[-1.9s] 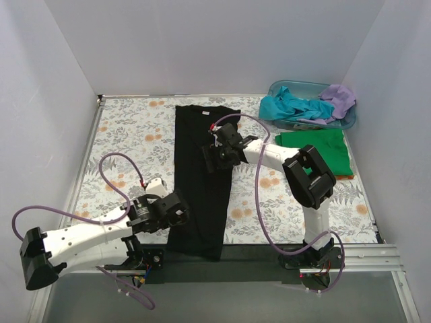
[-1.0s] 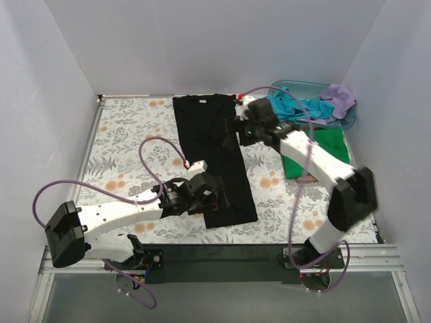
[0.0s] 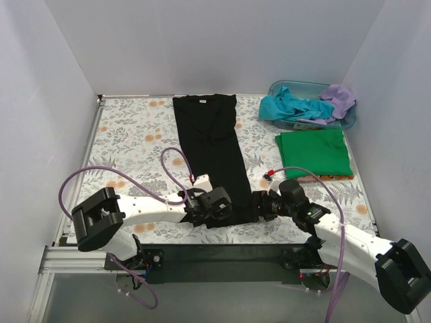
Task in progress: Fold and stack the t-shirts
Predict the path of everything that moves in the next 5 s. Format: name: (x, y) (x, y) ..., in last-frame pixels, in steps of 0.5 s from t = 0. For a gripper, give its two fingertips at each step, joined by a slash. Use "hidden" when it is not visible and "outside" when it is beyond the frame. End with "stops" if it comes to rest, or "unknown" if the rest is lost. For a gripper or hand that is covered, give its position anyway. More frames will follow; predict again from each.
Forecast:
robot's left gripper: (206, 221)/(229, 214) (188, 234)/(211, 227) (211, 226)/(237, 224) (235, 218)/(253, 219) (236, 214)/(248, 215) (240, 215)/(243, 216) (233, 216)/(234, 216) (214, 216)/(227, 215) (167, 220)/(191, 210) (162, 222)/(186, 211) (162, 222)/(186, 211)
robot's right gripper: (239, 216)/(253, 213) (234, 232)/(246, 227) (247, 210)/(265, 210) (265, 209)/(287, 211) (267, 212)/(289, 215) (268, 211)/(289, 214) (266, 212)/(287, 213) (243, 222)/(258, 216) (240, 225)/(249, 222) (239, 217)/(248, 214) (239, 221)/(246, 218)

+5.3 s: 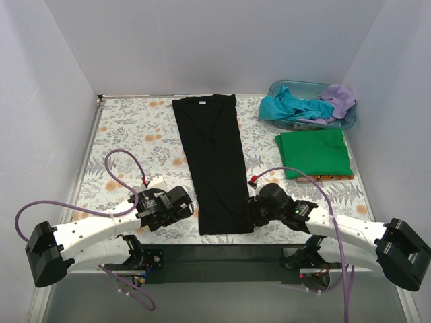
robot's left gripper: (161, 223)/(185, 212) (161, 222)/(185, 212) (161, 222)/(185, 212) (162, 221)/(186, 210) (167, 222)/(190, 211) (168, 222)/(191, 211) (168, 222)/(191, 211) (172, 222)/(195, 211) (197, 218)/(220, 209) (226, 218)/(248, 214) (233, 225)/(243, 224)
robot's right gripper: (239, 223)/(246, 220) (240, 226)/(245, 224) (242, 223)/(242, 223) (239, 216)/(239, 216) (242, 221)/(249, 218) (243, 221)/(245, 220) (236, 217)/(236, 217) (240, 225)/(240, 225) (242, 234)/(248, 231) (249, 238)/(250, 238) (251, 239)/(251, 239)

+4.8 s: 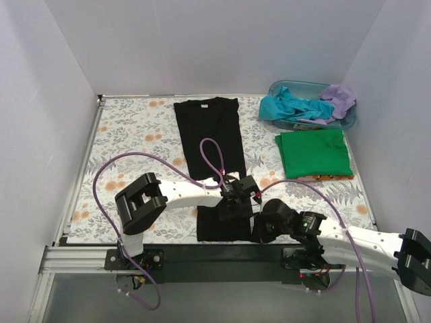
black t-shirt: (215, 167) (215, 167) (215, 167) (215, 167) (214, 168) (213, 172) (213, 173) (213, 174) (213, 173) (210, 165) (209, 159)
robot's left gripper: (231, 221)/(247, 218) (230, 227)/(232, 227) (229, 224)/(231, 224) (207, 219)/(209, 219) (191, 212)/(193, 212) (201, 241)/(202, 241) (208, 241)/(212, 241) (184, 232)/(205, 224) (191, 173)/(210, 161) (192, 147)/(210, 137) (195, 130)/(212, 121)
robot's right gripper: (250, 239)/(250, 239) (250, 239)/(250, 239) (250, 239)/(250, 239) (251, 239)/(251, 239) (251, 239)/(251, 239) (251, 239)/(251, 239) (252, 239)/(252, 239) (249, 236)/(253, 235) (226, 191)/(246, 184) (217, 168)/(234, 164) (215, 153)/(230, 150)

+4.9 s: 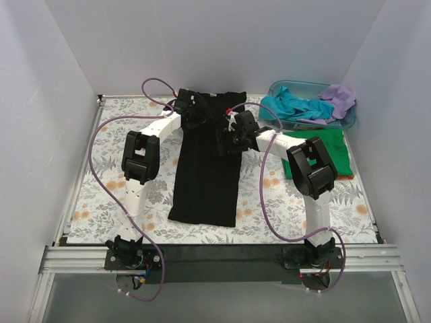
black t-shirt: (208, 159) (210, 158) (211, 158) (211, 161) (211, 164) (212, 157) (212, 144) (212, 139) stops
robot's left gripper: (195, 131)/(212, 121) (187, 138)/(205, 127) (163, 215)/(179, 199) (176, 216)/(177, 215) (179, 222)/(180, 221) (184, 201)/(185, 200) (190, 153)/(191, 152) (192, 134)/(193, 134) (183, 132)/(194, 122) (168, 159)/(185, 144) (179, 169)/(184, 165)
robot's right gripper: (214, 154)/(230, 151) (220, 152)/(236, 147) (230, 221)/(248, 216) (229, 223)/(238, 221) (233, 230)/(233, 230) (235, 212)/(235, 212) (233, 168)/(233, 168) (233, 147)/(233, 147) (231, 136)/(242, 136) (225, 162)/(243, 160) (229, 177)/(241, 177)

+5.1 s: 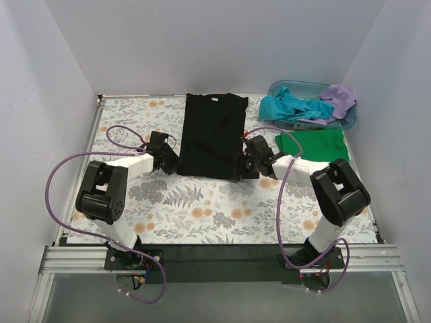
black t-shirt: (212, 137) (212, 150) (211, 175) (211, 176) (212, 162) (212, 152) (213, 146) (213, 143) (213, 143) (213, 143) (234, 145)
robot's left gripper: (180, 169)/(183, 165) (181, 179)/(182, 179) (179, 218)/(180, 217) (180, 202)/(180, 201) (184, 169)/(185, 168) (179, 136)/(180, 135) (188, 123)/(189, 122) (176, 128)/(191, 113) (153, 179)/(167, 160) (151, 197)/(164, 177) (146, 199)/(158, 178)
robot's right gripper: (229, 177)/(241, 177) (238, 186)/(238, 186) (239, 233)/(239, 233) (236, 215)/(236, 215) (244, 174)/(244, 174) (244, 138)/(244, 138) (246, 128)/(246, 128) (241, 125)/(257, 125) (237, 152)/(254, 151) (234, 152)/(238, 152) (259, 147)/(259, 147)

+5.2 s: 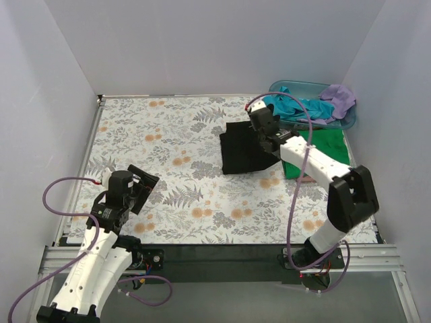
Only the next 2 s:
black t-shirt: (248, 147) (283, 145) (299, 145) (308, 146) (309, 147)
robot's left gripper: (145, 198)/(157, 177) (142, 196)/(154, 175) (144, 193)/(156, 172) (145, 192)/(157, 171) (144, 183)/(159, 163)
robot's right gripper: (270, 138)/(270, 138) (302, 129)/(302, 129) (333, 125)/(333, 125) (331, 139)/(356, 139) (302, 157)/(324, 163)

